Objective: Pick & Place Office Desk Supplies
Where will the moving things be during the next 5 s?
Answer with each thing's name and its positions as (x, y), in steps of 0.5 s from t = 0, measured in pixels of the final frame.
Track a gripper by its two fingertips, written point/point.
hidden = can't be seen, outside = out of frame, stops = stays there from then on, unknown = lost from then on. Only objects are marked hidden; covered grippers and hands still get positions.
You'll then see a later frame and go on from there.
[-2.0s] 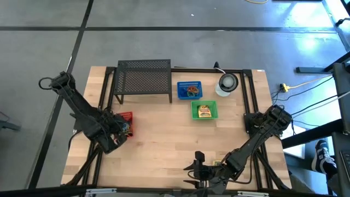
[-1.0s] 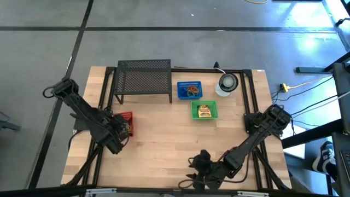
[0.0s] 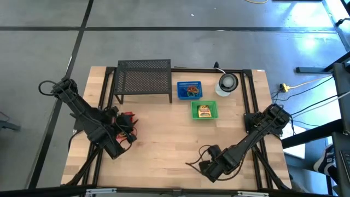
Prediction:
small yellow box: hidden hidden hidden hidden hidden (192, 163) (186, 155) (181, 143) (191, 126) (200, 111) (205, 108)
robot's left gripper: (135, 115)/(138, 119) (137, 117)/(140, 122) (137, 118)/(140, 122) (137, 118)/(140, 122) (139, 119)/(141, 123) (139, 119)/(141, 124) (149, 129)/(150, 134) (151, 131)/(152, 136) stops
robot's right gripper: (210, 168)/(218, 166) (209, 165)/(216, 163) (209, 166)/(216, 162) (212, 165)/(216, 163) (214, 164)/(214, 164) (197, 166)/(197, 166) (190, 161)/(190, 161) (186, 147)/(186, 146) (192, 132)/(192, 131) (202, 111)/(202, 110) (206, 109)/(206, 109)

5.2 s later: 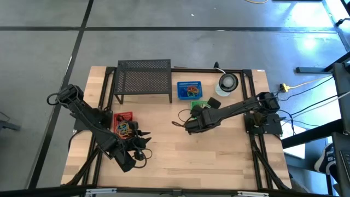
robot's left gripper: (150, 133)/(151, 137) (150, 133)/(151, 137) (150, 133)/(151, 137) (151, 133)/(151, 137) (155, 135)/(155, 139) (155, 142)/(154, 146) (144, 139)/(143, 144) (137, 126)/(137, 130) (137, 123)/(136, 127) (134, 117)/(134, 122) (135, 117)/(135, 121)
robot's right gripper: (205, 111)/(205, 111) (202, 113)/(203, 113) (201, 115)/(204, 112) (203, 132)/(209, 125) (206, 147)/(211, 139) (202, 148)/(205, 139) (201, 141)/(204, 130) (202, 137)/(207, 126) (203, 138)/(204, 128) (212, 123)/(213, 113) (214, 120)/(215, 110)

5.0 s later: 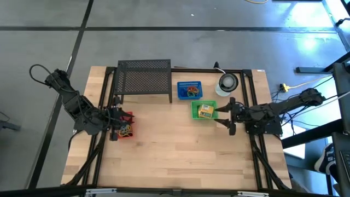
robot's left gripper: (135, 117)/(135, 121) (135, 117)/(135, 121) (135, 117)/(135, 121) (135, 115)/(135, 119) (125, 105)/(126, 109) (124, 102)/(124, 105) (127, 107)/(127, 111) (131, 112)/(131, 116) (133, 117)/(132, 121) stops
robot's right gripper: (214, 120)/(215, 110) (213, 120)/(214, 111) (213, 121)/(213, 113) (213, 115)/(214, 107) (212, 115)/(213, 107) (212, 115)/(213, 107) (212, 114)/(214, 106) (212, 113)/(214, 105) stops

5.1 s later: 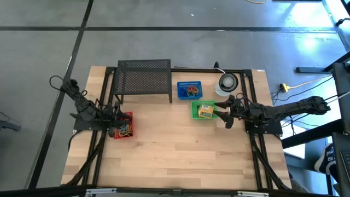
red basket with rubber bands: (123, 125) (123, 125) (123, 125) (123, 125) (122, 124) (121, 121) (121, 120) (121, 120) (129, 121) (141, 123) (148, 96)
robot's left gripper: (133, 118)/(132, 122) (133, 114)/(132, 118) (137, 123)/(137, 128) (141, 136)/(140, 141) (133, 135)/(133, 141) (131, 135)/(131, 141) (119, 132)/(119, 138) (117, 131)/(116, 136) (121, 136)/(121, 137) (137, 138)/(137, 139) (148, 110)/(148, 111)

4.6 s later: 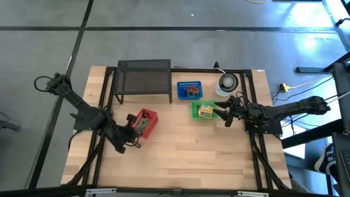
red basket with rubber bands: (144, 124) (149, 89) (130, 76) (124, 75) (123, 76) (121, 75) stops
robot's left gripper: (139, 136)/(139, 136) (148, 104)/(148, 104) (131, 88)/(131, 88) (126, 87)/(126, 87) (125, 90)/(125, 90) (123, 87)/(123, 87) (125, 83)/(125, 85) (124, 84)/(125, 87) (124, 81)/(124, 85) (127, 84)/(127, 88) (130, 82)/(129, 86)

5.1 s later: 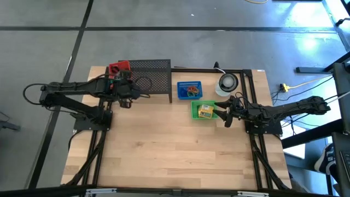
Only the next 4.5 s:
robot's left gripper: (133, 84)/(133, 87) (157, 108)/(156, 112) (158, 127)/(157, 131) (163, 135)/(161, 138) (165, 134)/(164, 138) (167, 130)/(165, 134) (162, 130)/(161, 134) (158, 135)/(157, 138) stops
robot's right gripper: (213, 110)/(214, 104) (213, 109)/(214, 103) (216, 109)/(215, 104) (219, 102)/(218, 98) (218, 103)/(217, 98) (208, 101)/(213, 98) (193, 108)/(199, 104) (187, 111)/(194, 106) (189, 110)/(196, 106) (190, 115)/(193, 113)

